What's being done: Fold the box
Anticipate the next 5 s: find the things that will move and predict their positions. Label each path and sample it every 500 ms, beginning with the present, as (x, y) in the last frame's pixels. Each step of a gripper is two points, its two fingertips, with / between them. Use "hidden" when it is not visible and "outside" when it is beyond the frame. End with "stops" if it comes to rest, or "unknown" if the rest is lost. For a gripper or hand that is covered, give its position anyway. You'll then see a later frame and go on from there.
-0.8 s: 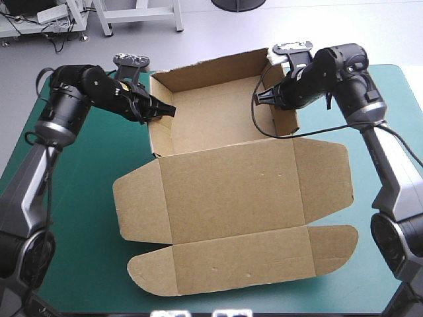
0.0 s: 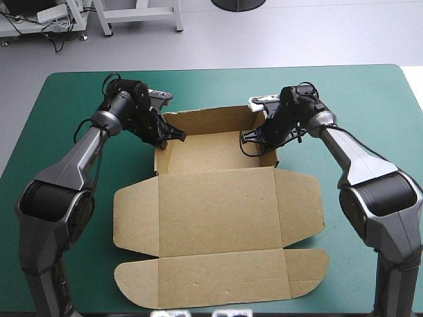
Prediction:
brown cardboard box: (219, 214) (220, 214) (222, 210) (220, 196) (219, 189) (219, 188) (219, 188) (219, 188) (219, 188) (228, 190) (277, 182)
left gripper: (161, 147)/(165, 145) (161, 148)/(168, 146) (161, 138)/(174, 138) (157, 110)/(173, 110) (141, 85)/(157, 87) (119, 55)/(132, 61) (81, 108)/(95, 110) (46, 136)/(60, 135) (42, 139)/(57, 137) (39, 139)/(53, 137) (36, 138)/(51, 136)
right gripper: (263, 147)/(268, 147) (256, 150)/(264, 150) (253, 136)/(266, 136) (260, 126)/(273, 123) (263, 112)/(277, 109) (267, 94)/(282, 92) (260, 102)/(277, 101) (258, 111)/(274, 110) (258, 122)/(266, 121) (260, 117)/(266, 116) (262, 113)/(267, 112)

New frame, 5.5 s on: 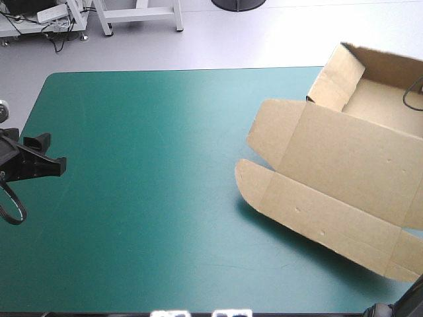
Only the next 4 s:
brown cardboard box: (362, 164) (348, 201) (351, 198) (356, 201) stops
left gripper: (36, 137)/(50, 135) (40, 137)/(55, 135) (47, 135)/(60, 133) (48, 134)/(61, 133) (44, 141)/(59, 141) (35, 162)/(52, 164) (43, 226)/(55, 227) (58, 244)/(68, 245) (58, 244)/(68, 245)
right gripper: outside (413, 159)/(419, 161) (414, 162)/(421, 162) outside outside outside (385, 201)/(395, 203) (370, 231)/(380, 232) (366, 235)/(376, 237)

